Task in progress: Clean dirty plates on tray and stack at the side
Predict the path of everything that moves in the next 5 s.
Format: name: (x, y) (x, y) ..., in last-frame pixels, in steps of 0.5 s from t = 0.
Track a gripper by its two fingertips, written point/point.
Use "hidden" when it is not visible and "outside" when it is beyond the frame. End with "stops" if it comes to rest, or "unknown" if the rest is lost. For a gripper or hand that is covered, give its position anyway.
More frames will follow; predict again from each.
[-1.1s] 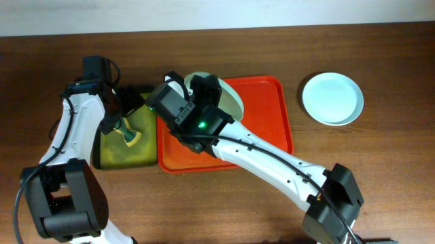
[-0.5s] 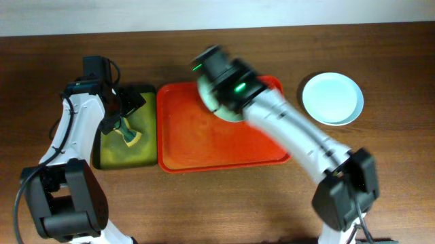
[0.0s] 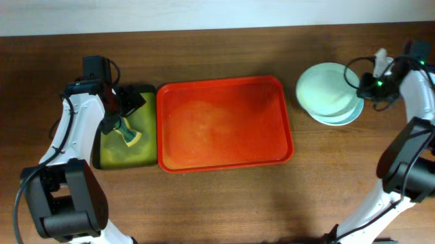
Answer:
pale green plate: (328, 89) (332, 95) (332, 95) (332, 95) (334, 96) (336, 97) stops
red tray: (224, 124) (224, 124) (224, 124) (224, 124) (233, 122) (240, 121) stops
robot's right gripper: (357, 92)/(357, 92) (349, 89)/(369, 97) (281, 91)/(292, 88) (279, 113)/(288, 109) (284, 110)/(287, 110) (300, 108)/(302, 108) (290, 113)/(303, 115) (299, 90)/(333, 93) (304, 152)/(343, 145) (292, 149)/(329, 138) (290, 150)/(326, 138)

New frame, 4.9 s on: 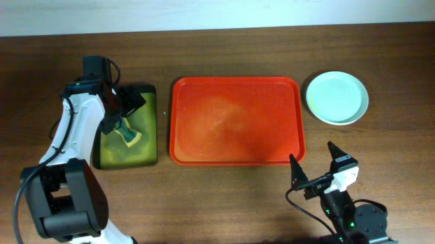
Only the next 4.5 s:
robot's left gripper: (115, 123)/(140, 102) (115, 123)/(140, 102) (115, 123)/(140, 102) (115, 128)/(141, 108) (101, 139)/(137, 133) (113, 148)/(151, 151) (107, 155)/(145, 153) stops
robot's right gripper: (290, 152)/(326, 141) (293, 146)/(329, 138) (299, 148)/(335, 144) stops

